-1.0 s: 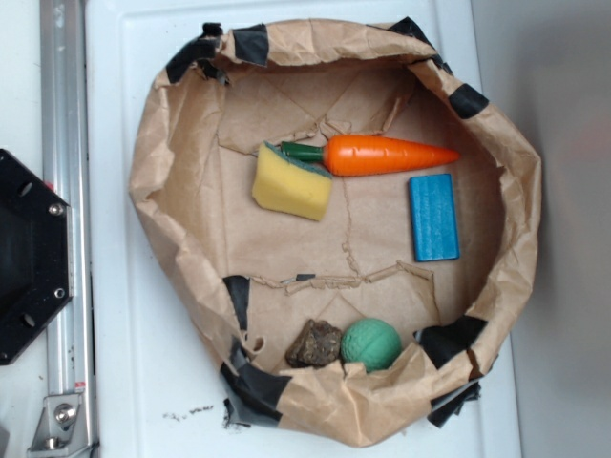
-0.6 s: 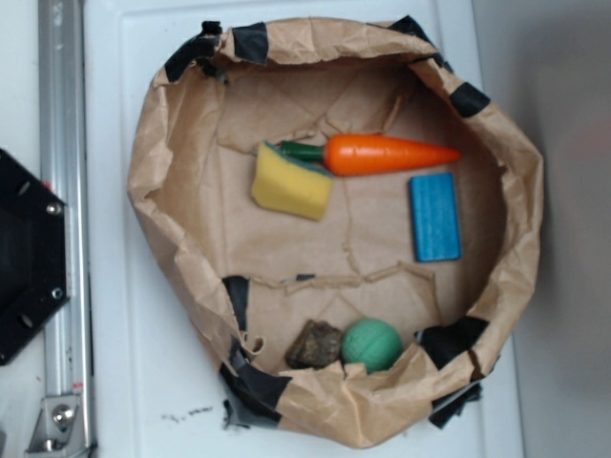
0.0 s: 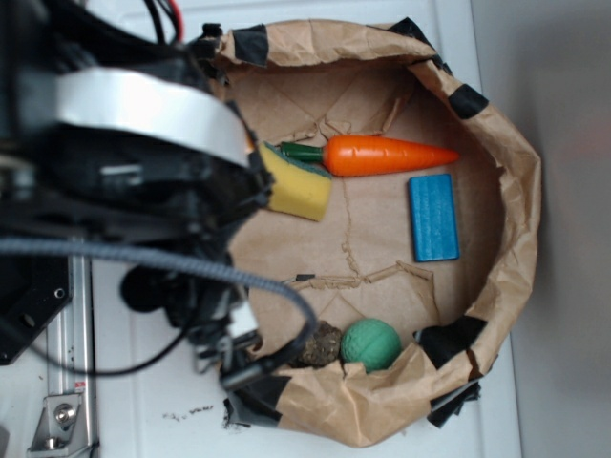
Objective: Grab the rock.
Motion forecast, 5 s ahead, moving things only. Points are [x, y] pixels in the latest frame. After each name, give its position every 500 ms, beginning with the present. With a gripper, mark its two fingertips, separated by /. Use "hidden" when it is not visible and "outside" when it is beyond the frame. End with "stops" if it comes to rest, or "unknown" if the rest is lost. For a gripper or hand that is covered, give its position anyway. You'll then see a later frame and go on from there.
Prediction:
green ball: [370, 346] [370, 346] [371, 347] [371, 350] [371, 353] [371, 356] [392, 368] [372, 359] [368, 352] [368, 355] [366, 350]
robot's right gripper: [177, 189]/[221, 310] [259, 196]/[324, 276] [294, 251]/[352, 326] [286, 302]/[337, 381] [295, 313]/[329, 385] [292, 269]/[299, 315] [279, 149]/[283, 182] [331, 194]/[355, 259] [288, 260]/[326, 345] [293, 288]/[321, 375] [314, 307]/[333, 393]

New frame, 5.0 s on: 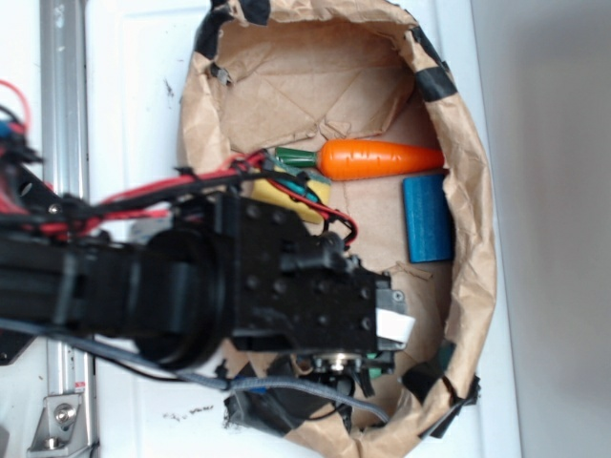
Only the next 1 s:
robot's right gripper: [314, 307]/[333, 393] [313, 300]/[329, 374] [306, 232]/[315, 317]

